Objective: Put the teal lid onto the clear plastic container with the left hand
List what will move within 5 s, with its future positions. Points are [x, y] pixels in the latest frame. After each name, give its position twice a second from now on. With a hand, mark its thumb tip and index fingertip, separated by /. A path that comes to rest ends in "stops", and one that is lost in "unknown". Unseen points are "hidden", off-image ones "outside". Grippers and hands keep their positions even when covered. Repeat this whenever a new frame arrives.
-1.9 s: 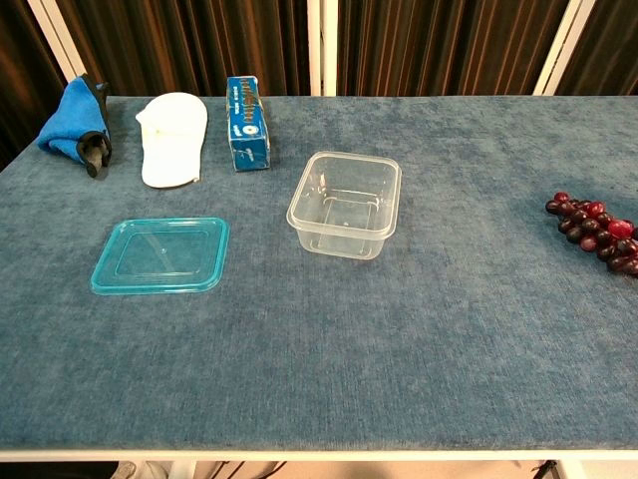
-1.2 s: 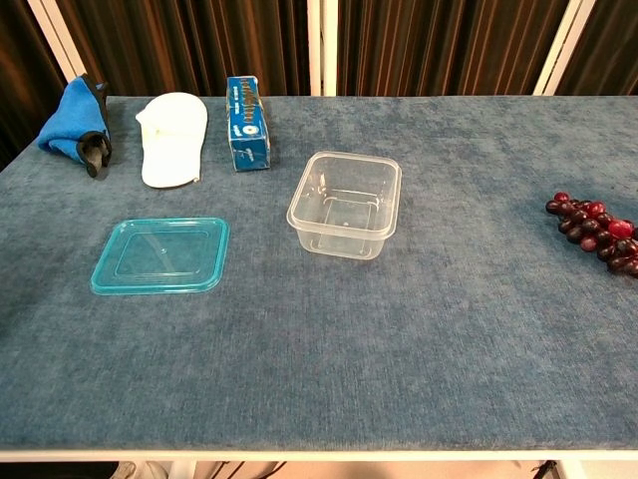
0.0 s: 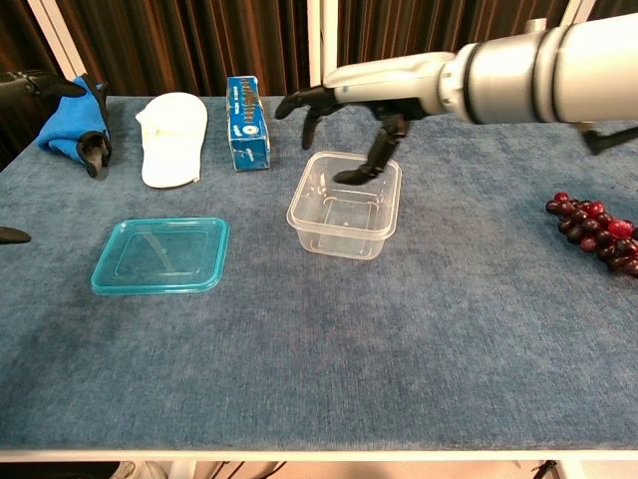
teal lid: [161, 254] [161, 254] [161, 254] [161, 254] [161, 254] [161, 254] [161, 254] [161, 254] [159, 253] [164, 253] [171, 236]
clear plastic container: [345, 205] [348, 204] [382, 205] [394, 207] [386, 202] [371, 194] stops
left robot hand: [30, 238]/[86, 93] [86, 278]/[155, 143] [152, 293]/[225, 170] [161, 287]/[231, 167] [157, 279]/[226, 157] [152, 273]/[219, 154] [150, 281]/[213, 181] [142, 293]/[198, 201] [132, 297]/[177, 209] [132, 300]/[183, 213] [139, 282]/[189, 197]
right robot hand: [334, 179]/[305, 149] [326, 184]/[311, 164] [387, 186]/[375, 164] [447, 203]/[384, 124] [406, 222]/[339, 126] [372, 217]/[313, 118] [468, 165]/[411, 43] [564, 140]/[516, 1] [585, 147]/[541, 3] [603, 148]/[565, 4] [621, 145]/[589, 1]

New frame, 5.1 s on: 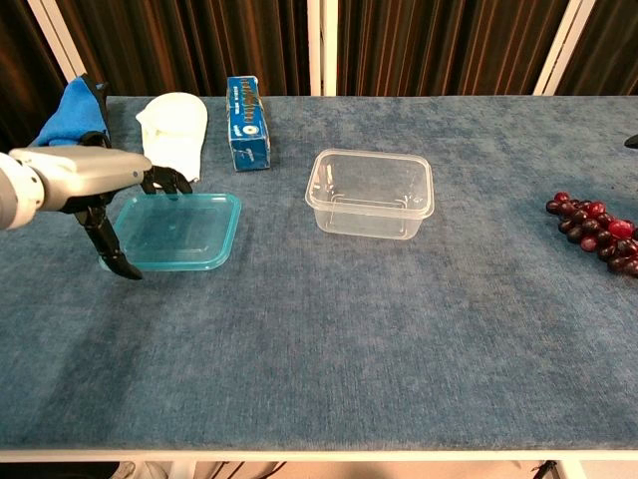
teal lid: [172, 232] [234, 154] [315, 165] [364, 171] [378, 172] [377, 173] [374, 176] [373, 177] stops
left robot hand: [141, 277]/[190, 193] [194, 201]/[249, 112] [284, 206]/[326, 130] [337, 209]/[371, 138] [352, 211]/[383, 139] [352, 212]/[382, 141] [349, 214]/[379, 144] [347, 215]/[377, 146] [345, 217]/[375, 147] [346, 220]/[378, 147] [350, 199]/[391, 115]

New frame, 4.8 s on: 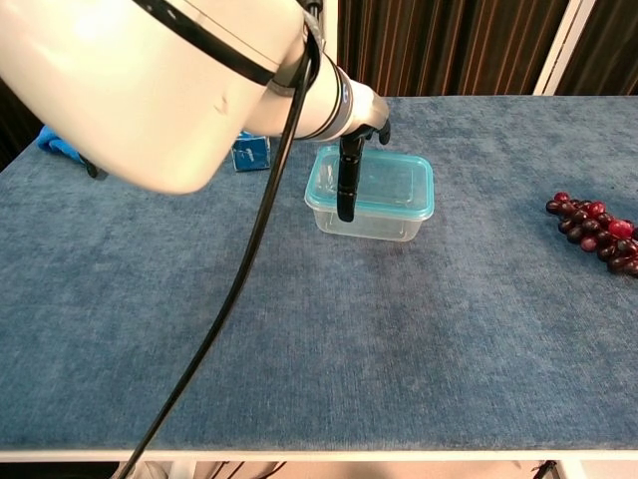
teal lid: [370, 181] [370, 181] [370, 181] [369, 181] [368, 182] [368, 185] [366, 186] [375, 188] [385, 189] stops
clear plastic container: [369, 197] [369, 197] [369, 197] [368, 196] [368, 197] [368, 199] [366, 200] [375, 201] [384, 203] stops
left robot hand: [347, 221]/[384, 144] [354, 167]/[402, 73] [347, 210]/[374, 138] [344, 231]/[359, 168] [330, 237]/[349, 174] [315, 254]/[334, 192] [311, 268]/[324, 210] [340, 262]/[353, 202] [379, 266]/[396, 202] [384, 274]/[402, 210] [354, 200]/[375, 130]

